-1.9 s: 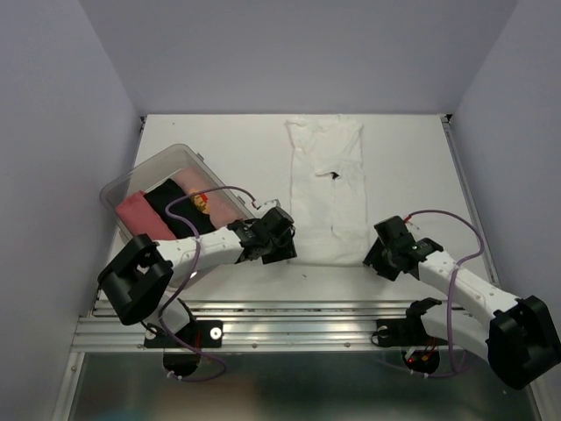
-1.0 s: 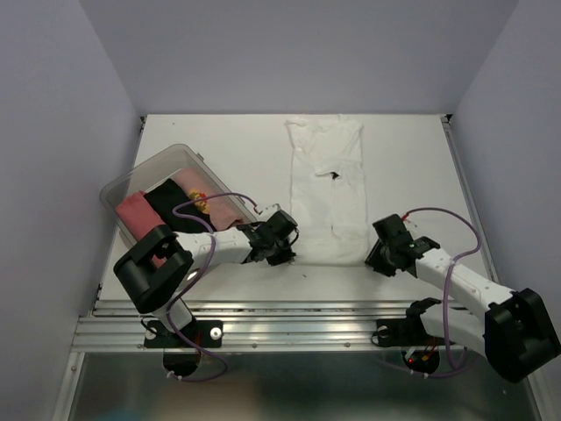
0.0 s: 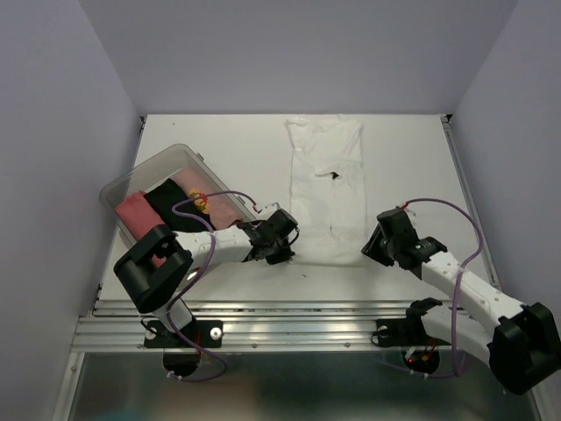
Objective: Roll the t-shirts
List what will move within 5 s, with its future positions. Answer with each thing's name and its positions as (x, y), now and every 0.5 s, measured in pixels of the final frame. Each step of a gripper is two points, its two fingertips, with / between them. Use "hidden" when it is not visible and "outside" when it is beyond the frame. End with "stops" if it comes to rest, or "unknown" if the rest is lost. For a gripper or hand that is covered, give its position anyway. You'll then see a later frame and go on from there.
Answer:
robot's left gripper: (289, 257)/(289, 257) (289, 257)/(289, 257) (289, 257)/(289, 257) (289, 257)/(289, 257) (289, 258)/(289, 258) (286, 263)/(286, 263) (284, 268)/(284, 268) stops
robot's right gripper: (364, 250)/(370, 253) (362, 256)/(371, 261) (363, 257)/(372, 263) (362, 262)/(369, 266) (365, 263)/(365, 263) (367, 269)/(367, 269) (366, 266)/(366, 266) (364, 263)/(373, 268) (362, 256)/(362, 256) (362, 258)/(362, 258) (360, 256)/(370, 262)

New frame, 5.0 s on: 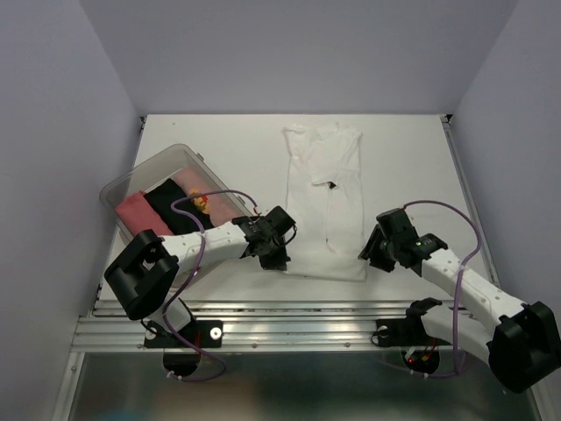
robot's left gripper: (285, 268)/(285, 268) (284, 268)/(284, 268) (284, 269)/(284, 269) (284, 263)/(284, 263) (284, 254)/(284, 254) (284, 254)/(284, 254) (277, 266)/(290, 262) (279, 243)/(293, 243) (301, 250)/(306, 251) (301, 249)/(301, 249) (287, 246)/(287, 246)
robot's right gripper: (360, 256)/(370, 262) (360, 273)/(367, 278) (363, 275)/(363, 275) (365, 268)/(365, 268) (365, 263)/(365, 263) (363, 259)/(363, 259) (360, 267)/(369, 271) (364, 241)/(374, 245) (358, 245)/(358, 245) (359, 255)/(359, 255) (363, 245)/(363, 245)

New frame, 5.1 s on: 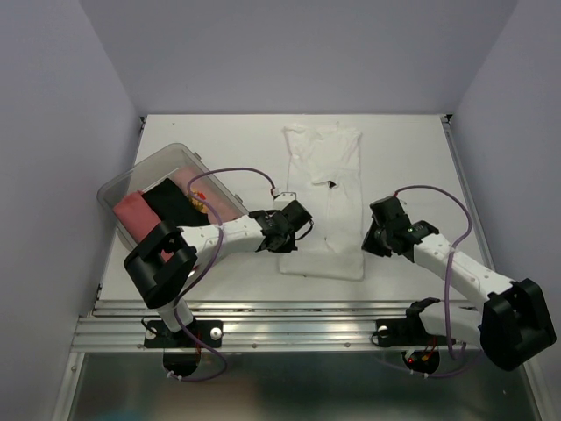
robot's left gripper: (286, 247)/(286, 247) (285, 250)/(285, 250) (278, 245)/(278, 245) (280, 243)/(280, 243) (280, 243)/(280, 243) (278, 252)/(283, 252) (276, 266)/(287, 264) (276, 270)/(285, 268) (281, 270)/(281, 270) (282, 269)/(282, 269) (281, 263)/(281, 263)
robot's right gripper: (364, 247)/(364, 247) (365, 250)/(365, 250) (366, 251)/(366, 251) (362, 253)/(362, 253) (360, 257)/(360, 257) (363, 261)/(369, 264) (359, 274)/(366, 278) (357, 274)/(363, 278) (358, 275)/(362, 278) (361, 275)/(361, 275) (362, 264)/(362, 264)

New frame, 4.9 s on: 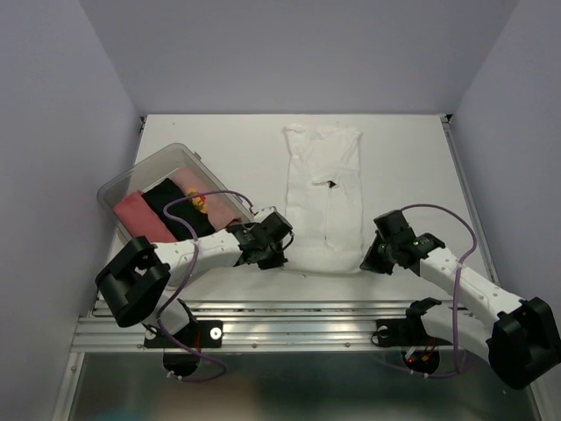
robot's left gripper: (282, 264)/(282, 264) (282, 252)/(282, 252) (284, 241)/(284, 241) (285, 236)/(285, 236) (273, 233)/(290, 230) (296, 224)/(296, 224) (301, 238)/(301, 238) (290, 231)/(290, 231) (298, 226)/(298, 226) (290, 230)/(290, 230) (295, 224)/(295, 224)
robot's right gripper: (362, 266)/(362, 266) (363, 256)/(363, 256) (365, 247)/(365, 247) (364, 240)/(364, 240) (362, 231)/(365, 232) (361, 222)/(366, 224) (357, 236)/(357, 236) (358, 238)/(358, 238) (347, 228)/(347, 228) (321, 237)/(321, 237) (331, 223)/(331, 223)

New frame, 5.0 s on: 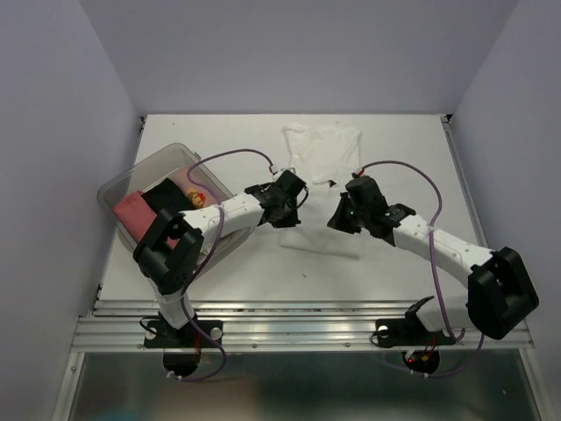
white t-shirt: (323, 191) (323, 191) (323, 191) (322, 193) (320, 198) (319, 203) stops
robot's left gripper: (293, 225)/(293, 225) (299, 234)/(299, 234) (289, 223)/(289, 223) (287, 228)/(287, 228) (291, 250)/(291, 250) (271, 250)/(290, 250) (275, 271)/(287, 268) (277, 272)/(286, 270) (279, 272)/(284, 271) (281, 272)/(281, 272) (278, 265)/(278, 265)
robot's right gripper: (329, 223)/(329, 223) (343, 243)/(343, 243) (360, 226)/(360, 226) (358, 240)/(358, 240) (361, 255)/(361, 255) (359, 252)/(373, 260) (357, 269)/(367, 275) (357, 274)/(366, 280) (357, 274)/(364, 279) (360, 275)/(360, 275) (360, 265)/(360, 265)

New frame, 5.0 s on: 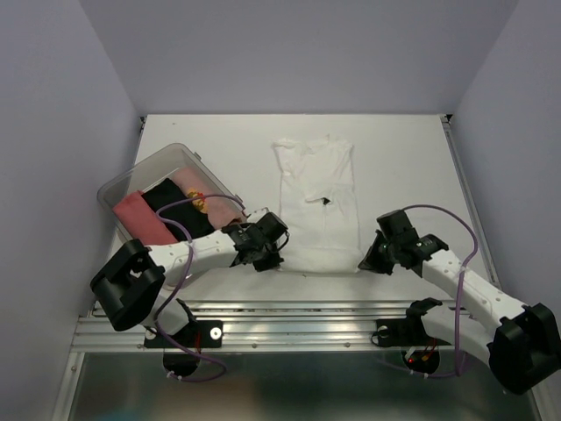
white t-shirt: (317, 206) (317, 202) (317, 197) stops
robot's left gripper: (278, 265)/(278, 265) (279, 252)/(279, 252) (277, 241)/(277, 241) (280, 235)/(280, 235) (281, 229)/(282, 228) (280, 216)/(282, 216) (299, 227)/(299, 227) (292, 227)/(292, 227) (297, 223)/(297, 223) (290, 212)/(290, 212) (271, 238)/(282, 235)
robot's right gripper: (360, 265)/(360, 265) (362, 254)/(362, 254) (363, 240)/(363, 240) (362, 236)/(363, 236) (358, 224)/(364, 226) (354, 217)/(354, 217) (345, 233)/(345, 233) (346, 227)/(346, 227) (354, 230)/(354, 230) (361, 227)/(361, 227) (360, 247)/(371, 252)

